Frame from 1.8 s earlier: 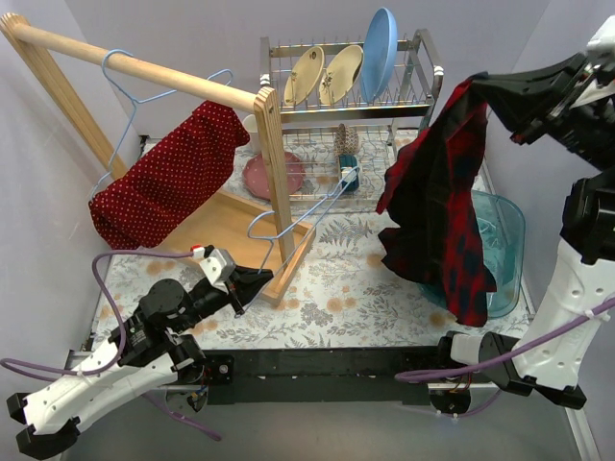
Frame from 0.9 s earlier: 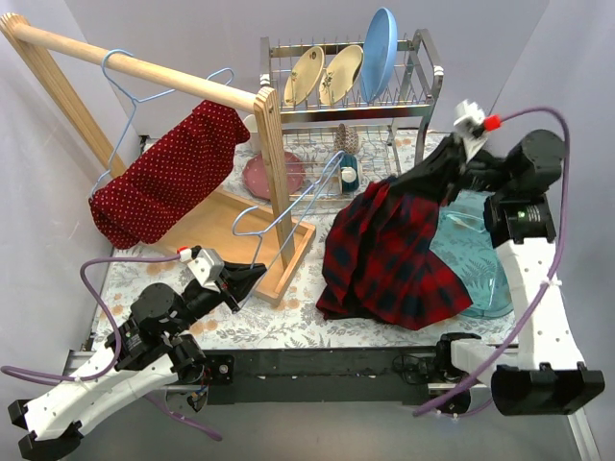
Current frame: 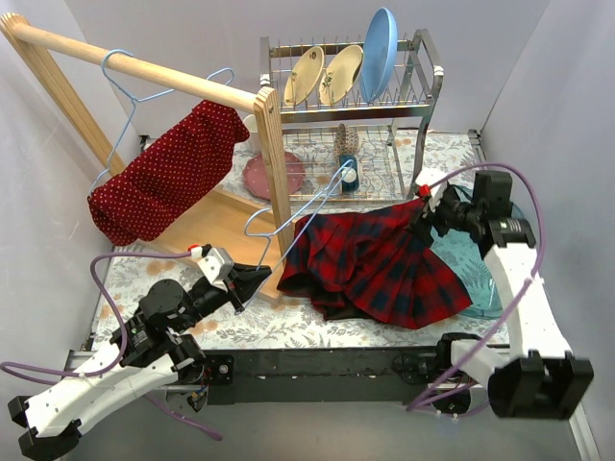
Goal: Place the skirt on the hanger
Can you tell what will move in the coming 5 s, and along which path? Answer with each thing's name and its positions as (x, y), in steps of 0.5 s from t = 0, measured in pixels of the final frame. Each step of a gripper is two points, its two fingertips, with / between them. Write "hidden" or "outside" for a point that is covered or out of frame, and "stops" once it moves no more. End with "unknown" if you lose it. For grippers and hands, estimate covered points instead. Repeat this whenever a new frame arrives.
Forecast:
red and navy plaid skirt: (373, 264) (373, 265) (372, 280) (367, 295) (359, 303) (359, 303) (359, 301) (359, 290) (359, 282) stops
robot's right gripper: (404, 228)/(420, 200) (402, 221)/(405, 214) (400, 171)/(400, 171) (360, 276)/(360, 276) (379, 255)/(385, 225) (372, 247)/(383, 228) (378, 253)/(381, 249) (371, 177)/(371, 177) (390, 312)/(388, 296) (373, 242)/(383, 222) (362, 239)/(373, 227)

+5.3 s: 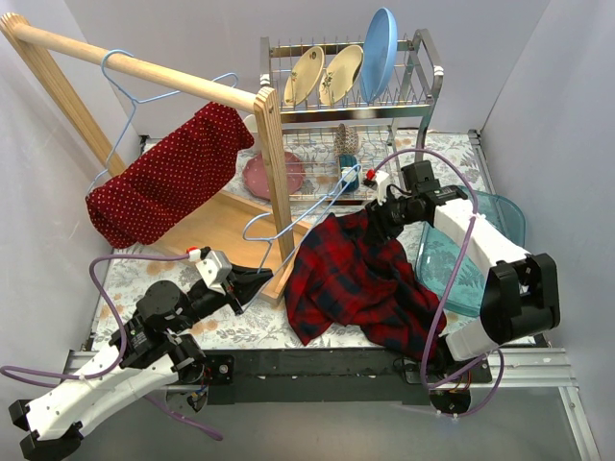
red and navy plaid skirt: (359, 282) (361, 270) (363, 253) (363, 252) (366, 252) (381, 256) (392, 270) (398, 280) (400, 283) stops
light blue wire hanger: (292, 230) (299, 236) (321, 250) (329, 248) (334, 241) (351, 235) (357, 241) (360, 239) (362, 241) (362, 246) (363, 250)
robot's left gripper: (272, 270)/(273, 272) (273, 272)/(274, 273) (292, 286)/(293, 287) (298, 273)/(299, 275) (304, 264)/(305, 266) (334, 249)/(334, 250) (334, 252)/(335, 254) (339, 244)/(340, 246) (341, 252)/(342, 253) stops
robot's right gripper: (363, 241)/(369, 235) (396, 191)/(396, 191) (422, 194)/(422, 194) (430, 182)/(430, 182) (421, 182)/(421, 182) (401, 197)/(401, 197) (381, 231)/(381, 231) (374, 271)/(374, 267) (405, 251)/(418, 220) (410, 248)/(416, 222) (395, 253)/(395, 252)

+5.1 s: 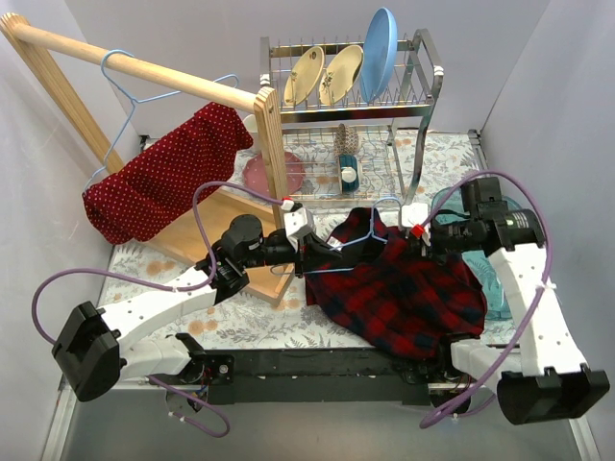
red and navy plaid skirt: (402, 286) (421, 288) (426, 290) (428, 289) (429, 289) (424, 288) (401, 285) (376, 288) (368, 297) (373, 308) (374, 309)
light blue wire hanger: (363, 252) (384, 248) (385, 244) (390, 232) (390, 234) (389, 234) (383, 238) (374, 249) (373, 261) (375, 285) (380, 302)
robot's left gripper: (341, 254)/(342, 256) (314, 242)/(321, 279) (309, 276)/(319, 310) (323, 251)/(335, 289) (348, 240)/(353, 276) (347, 265)/(347, 267) (308, 261)/(308, 263) (282, 241)/(283, 243) (284, 277)/(288, 285) (266, 282)/(283, 304) (264, 291)/(292, 288)
robot's right gripper: (399, 253)/(399, 252) (435, 249)/(435, 248) (432, 241)/(432, 241) (434, 238)/(434, 238) (435, 241)/(435, 240) (440, 240)/(440, 240) (429, 244)/(429, 244) (412, 251)/(412, 250) (410, 257)/(410, 257) (419, 266)/(419, 266) (421, 280)/(421, 279)

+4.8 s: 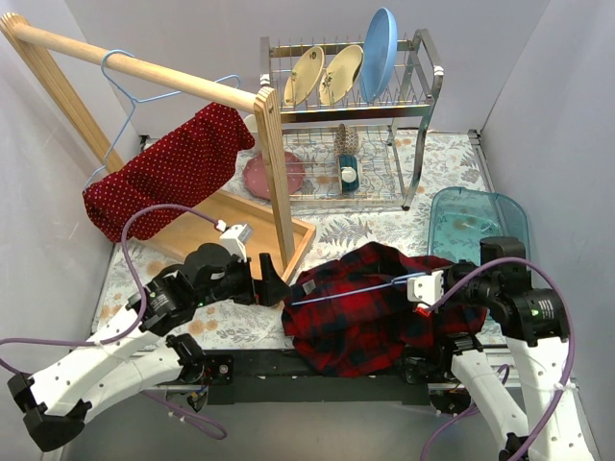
red and navy plaid skirt: (375, 308) (373, 311) (373, 311) (373, 311) (372, 311) (371, 311) (361, 310) (348, 320) (349, 328) (356, 326) (357, 326)
light blue wire hanger: (379, 295) (382, 317) (382, 323) (381, 320) (378, 314) (375, 308) (376, 310) (359, 313) (356, 308) (356, 296) (356, 295)
robot's left gripper: (262, 286)/(291, 289) (277, 299)/(302, 292) (288, 307)/(311, 303) (309, 315)/(311, 316) (288, 311)/(289, 311) (285, 289)/(286, 289) (303, 246)/(304, 246) (281, 268)/(283, 268) (260, 281)/(288, 286) (273, 259)/(297, 274) (294, 280)/(314, 291)
robot's right gripper: (422, 275)/(422, 274) (417, 298)/(417, 297) (417, 302)/(417, 301) (417, 302)/(417, 301) (425, 283)/(426, 283) (426, 289)/(426, 289) (407, 289)/(407, 288) (398, 286)/(398, 285) (395, 286)/(395, 285) (395, 278)/(395, 278) (395, 279)/(395, 278)

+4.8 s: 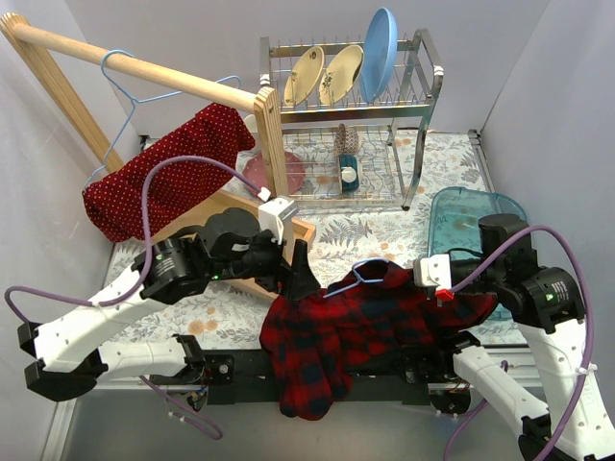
red and navy plaid skirt: (357, 326) (357, 326) (342, 311) (340, 315) (333, 305) (343, 310) (347, 314) (346, 311) (350, 308) (321, 302) (291, 292)
light blue wire hanger: (356, 295) (356, 296) (353, 290) (350, 291) (350, 280) (348, 283) (347, 281) (344, 275) (348, 266) (326, 260) (302, 249)
robot's left gripper: (293, 272)/(319, 286) (305, 291)/(307, 292) (297, 264)/(298, 266) (291, 269)/(293, 272) (300, 254)/(301, 258) (328, 260)/(330, 263) (289, 256)/(307, 295) (277, 266)/(296, 304) (296, 291)/(297, 294) (269, 284)/(271, 286) (250, 282)/(252, 284)
robot's right gripper: (395, 278)/(395, 277) (395, 279)/(395, 278) (389, 279)/(389, 279) (382, 284)/(382, 284) (382, 267)/(382, 266) (380, 271)/(379, 271) (380, 272)/(380, 272) (380, 266)/(380, 266) (383, 260)/(383, 259) (383, 260)/(384, 250) (392, 264)/(396, 238)

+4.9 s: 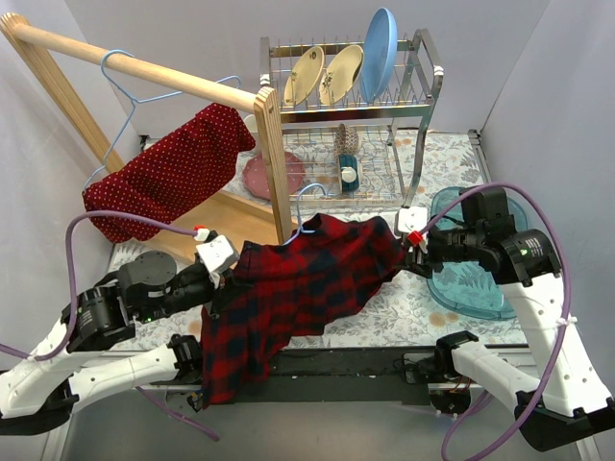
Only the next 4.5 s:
red and navy plaid skirt: (292, 292) (286, 290) (279, 285) (250, 276) (198, 269) (183, 246) (214, 217) (223, 200) (223, 189) (227, 187)
light blue wire hanger: (304, 250) (293, 245) (281, 239) (232, 239) (159, 244) (176, 212) (191, 171) (192, 152) (192, 141) (197, 140)
robot's left gripper: (252, 281)/(253, 284) (247, 280)/(248, 283) (223, 272)/(225, 275) (192, 280)/(193, 283) (108, 276)/(111, 279) (121, 254)/(125, 256) (164, 219)/(167, 221) (158, 201)/(162, 203) (171, 205)/(175, 207) (165, 199)/(169, 200)
robot's right gripper: (392, 265)/(394, 245) (394, 253)/(402, 236) (414, 271)/(416, 266) (414, 257)/(421, 241) (415, 239)/(423, 224) stops

